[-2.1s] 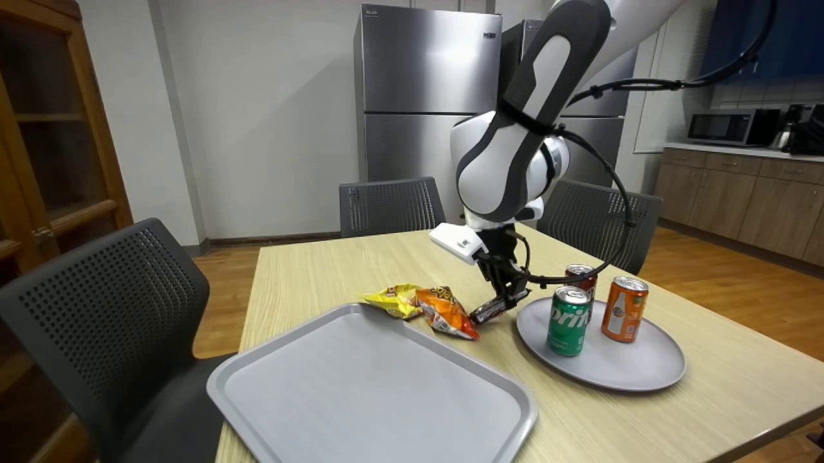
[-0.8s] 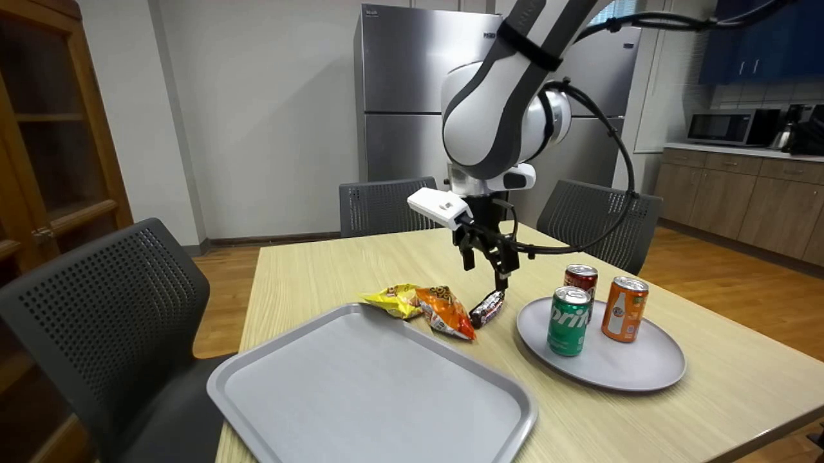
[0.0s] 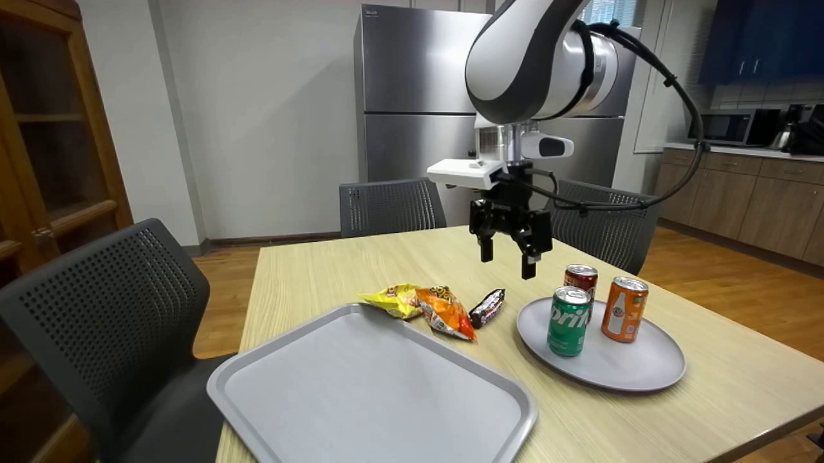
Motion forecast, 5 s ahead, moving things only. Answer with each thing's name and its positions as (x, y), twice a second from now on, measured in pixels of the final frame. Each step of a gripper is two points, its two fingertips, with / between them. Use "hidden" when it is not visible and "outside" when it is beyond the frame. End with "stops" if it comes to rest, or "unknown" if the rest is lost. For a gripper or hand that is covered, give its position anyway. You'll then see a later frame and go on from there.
gripper: (529, 277)/(488, 262) (529, 278)/(488, 263) (529, 278)/(488, 263) (531, 277)/(490, 261) (550, 280)/(512, 262) (566, 287)/(526, 268) (589, 301)/(546, 281) (601, 307)/(558, 284) stops

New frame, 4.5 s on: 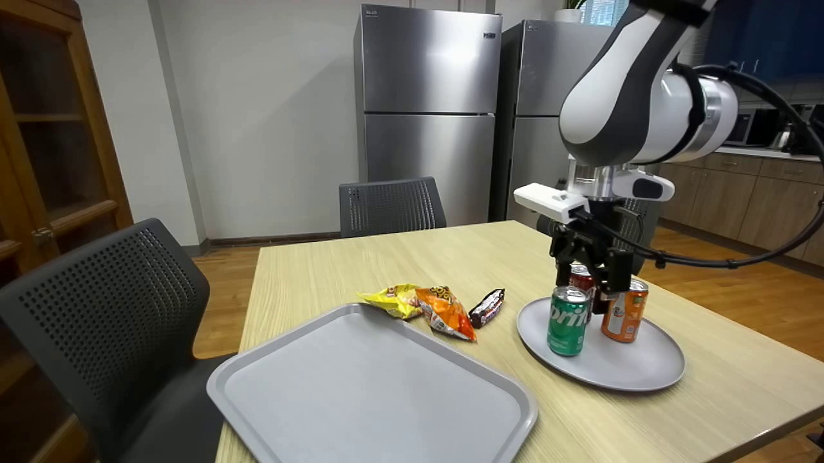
green Sprite can: (568, 322) (566, 322) (565, 322) (565, 322) (565, 322) (565, 322) (565, 322) (562, 322) (548, 314) (524, 303) (489, 294)
gripper: (601, 312)/(563, 287) (600, 311)/(563, 286) (595, 306)/(560, 280) (594, 307)/(559, 281) (589, 310)/(555, 285) (585, 315)/(552, 290) (584, 321)/(552, 298) (576, 322)/(553, 304) (563, 316)/(538, 299) (539, 303)/(512, 287) (503, 296)/(476, 280)

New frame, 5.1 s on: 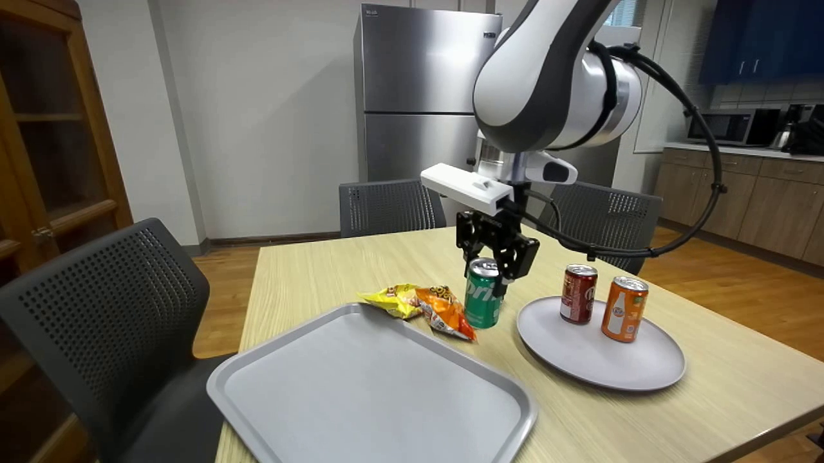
green Sprite can: (484, 293) (453, 295) (423, 297) (392, 299) (367, 309) (341, 319) (320, 329) (307, 337) stops
gripper: (498, 295)/(471, 278) (468, 288)/(439, 273) (439, 290)/(408, 277) (411, 296)/(377, 286) (385, 303)/(347, 296) (363, 311)/(323, 309) (339, 319)/(298, 320) (327, 324)/(286, 329) (329, 311)/(274, 319) (334, 281)/(278, 288) (351, 252)/(300, 259)

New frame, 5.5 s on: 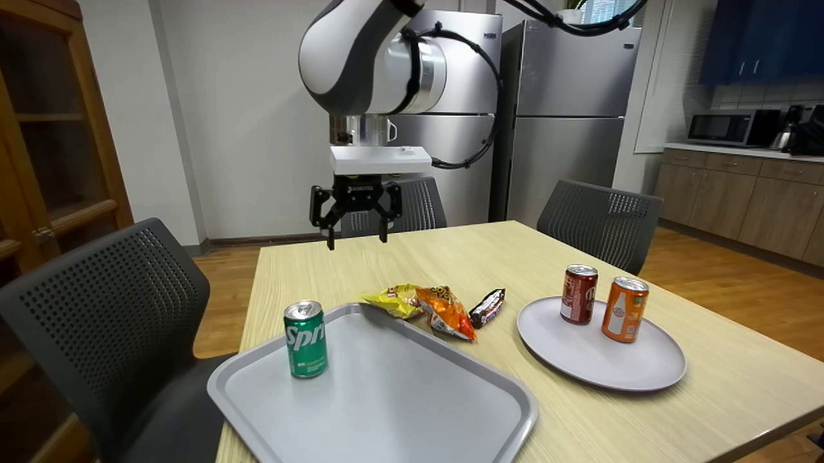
gripper: (380, 241)/(333, 249) (414, 231)/(370, 239) (445, 223)/(402, 230) (469, 219)/(427, 225) (498, 215)/(459, 219) (544, 207)/(508, 212) (571, 213)/(537, 217) (583, 229)/(550, 233) (585, 243)/(553, 247) (591, 256)/(558, 261) (596, 266)/(563, 272)

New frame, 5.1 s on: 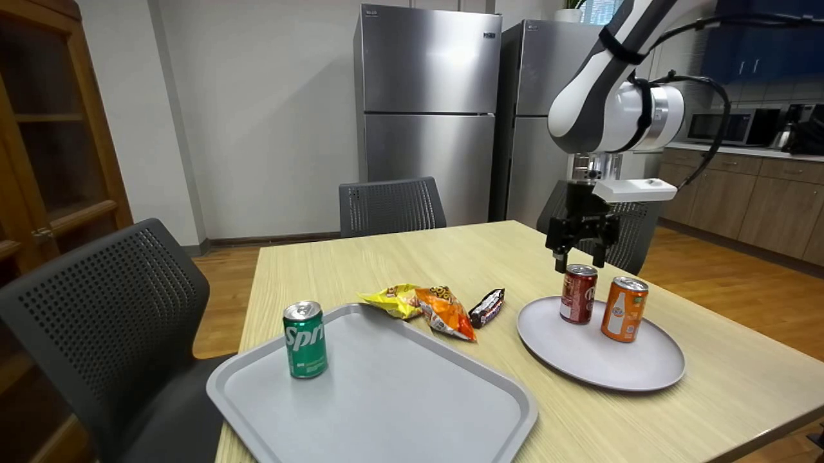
red cola can: (578, 295) (578, 295) (578, 295) (578, 295) (576, 294) (571, 292) (547, 280) (523, 267) (496, 258) (463, 261) (431, 269)
gripper: (597, 267)/(564, 273) (601, 274)/(568, 281) (599, 275)/(565, 283) (599, 276)/(565, 283) (593, 282)/(569, 287) (589, 280)/(567, 285) (575, 267)/(553, 272) (546, 250)/(525, 256) (513, 244)/(493, 250) (480, 246)/(460, 254) (449, 253)/(428, 263)

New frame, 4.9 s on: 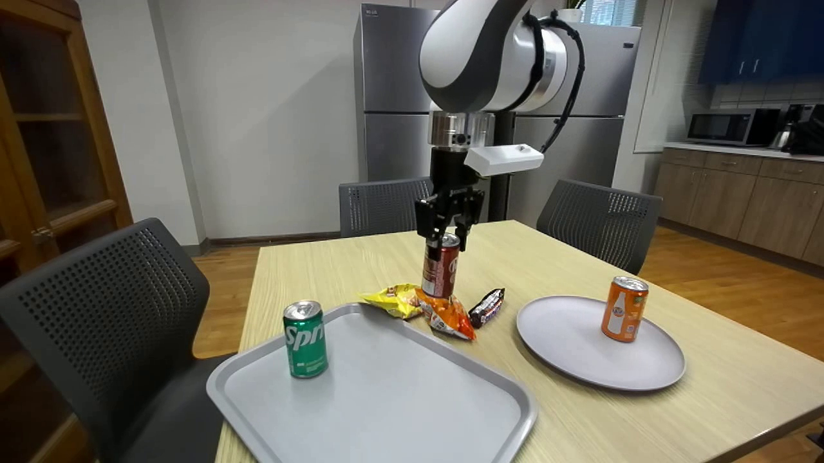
red cola can: (440, 266) (409, 278) (388, 292) (375, 311) (367, 321) stops
gripper: (458, 251)/(437, 260) (426, 260)/(405, 271) (406, 273)/(384, 287) (393, 291)/(371, 307) (383, 301)/(362, 317) (380, 303)/(360, 319) (380, 285)/(349, 307) (384, 257)/(352, 276) (415, 230)/(384, 243) (466, 213)/(436, 223) (513, 207)/(482, 216)

